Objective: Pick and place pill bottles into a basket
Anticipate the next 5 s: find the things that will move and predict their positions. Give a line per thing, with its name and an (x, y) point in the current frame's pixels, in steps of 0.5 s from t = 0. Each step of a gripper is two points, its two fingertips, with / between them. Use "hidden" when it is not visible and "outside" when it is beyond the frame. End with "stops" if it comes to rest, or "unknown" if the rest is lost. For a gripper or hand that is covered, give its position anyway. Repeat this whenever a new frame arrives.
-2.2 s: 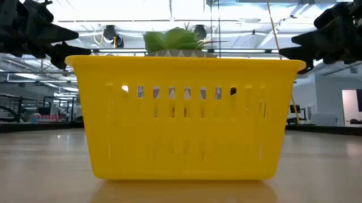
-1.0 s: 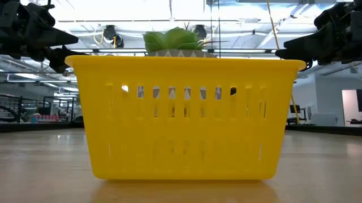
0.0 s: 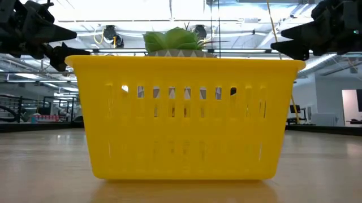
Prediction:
left gripper: (77, 35)/(90, 53) (77, 35)/(90, 53) (77, 35)/(90, 53) (77, 36)/(90, 54) (76, 38)/(89, 55) (75, 38)/(89, 55) (74, 37)/(88, 55) (74, 37)/(88, 55) (74, 37)/(88, 55) (73, 39)/(85, 56) (73, 41)/(83, 57)
right gripper: (280, 33)/(270, 46) (275, 5)/(250, 27) (237, 31)/(229, 44) (221, 43)/(215, 51) (210, 50)/(203, 54) (203, 55)/(193, 56) (199, 61)/(184, 59) (208, 72)/(190, 70) (203, 75)/(185, 73) (199, 79)/(180, 77) (195, 84)/(176, 82)

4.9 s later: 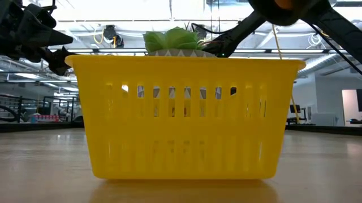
yellow plastic basket: (185, 117) (185, 117) (188, 117) (195, 118) (215, 114) stops
white pill bottle: hidden hidden hidden hidden hidden hidden hidden hidden (182, 27) (179, 6) hidden
right gripper: (195, 83)/(176, 81) (193, 86)/(175, 84) (192, 90)/(174, 88) (191, 94)/(174, 92) (189, 96)/(175, 95) (189, 86)/(175, 85) (189, 77)/(175, 76) (190, 63)/(175, 61) (190, 31)/(175, 28) outside outside

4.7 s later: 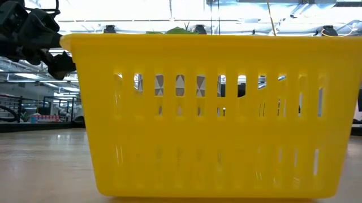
yellow plastic basket: (216, 114) (216, 114) (216, 114) (216, 114) (216, 114) (217, 114) (219, 114) (222, 114) (224, 113) stops
white pill bottle: hidden hidden (208, 7) (219, 10) (228, 11) (228, 13) (236, 45) (245, 76) (254, 98) (267, 110) (285, 110)
left gripper: (75, 43)/(83, 61) (76, 43)/(84, 64) (77, 43)/(84, 64) (77, 44)/(85, 65) stops
right gripper: outside outside (231, 17)/(194, 8) (244, 12)/(202, 5) (255, 8)/(208, 3) outside outside (251, 15)/(284, 27) (262, 24)/(255, 43) (282, 37)/(215, 65) (305, 11)/(217, 31)

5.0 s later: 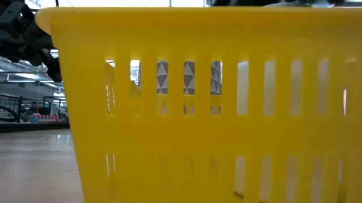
left gripper: (77, 45)/(86, 67) (77, 45)/(86, 67) (77, 45)/(86, 67) (81, 55)/(88, 72) (85, 65)/(91, 77) (88, 72)/(92, 81) (88, 74)/(92, 83) stops
right gripper: (305, 11)/(217, 31) outside (218, 8)/(195, 9) (218, 23)/(194, 23) (218, 39)/(193, 37) (219, 57)/(195, 54) (220, 75)/(198, 72) (218, 84)/(197, 81) (217, 89)/(196, 86) (216, 91)/(196, 89) (215, 93)/(197, 91)

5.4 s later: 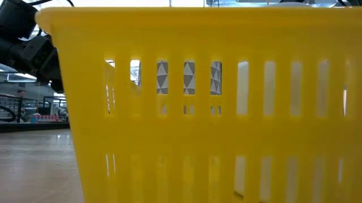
right gripper: (214, 95)/(198, 93) (214, 92)/(198, 91) (214, 90)/(199, 88) (217, 75)/(202, 73) (223, 52)/(207, 50) (227, 34)/(210, 32) outside outside outside outside (252, 8)/(206, 9)

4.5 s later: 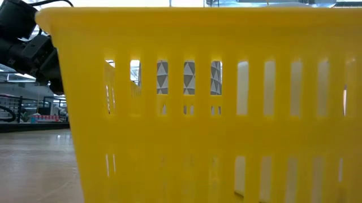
white pill bottle: (285, 110) (285, 110) (288, 109) (293, 106) (298, 104) (302, 104) stops
white pill bottle: hidden (225, 8) (228, 20) (233, 41) (238, 62) (240, 96) (241, 110) stops
right gripper: outside (252, 8)/(206, 9) (255, 18)/(210, 18) (260, 36)/(215, 34) (265, 54)/(221, 50) (266, 78)/(216, 74) outside outside outside outside outside

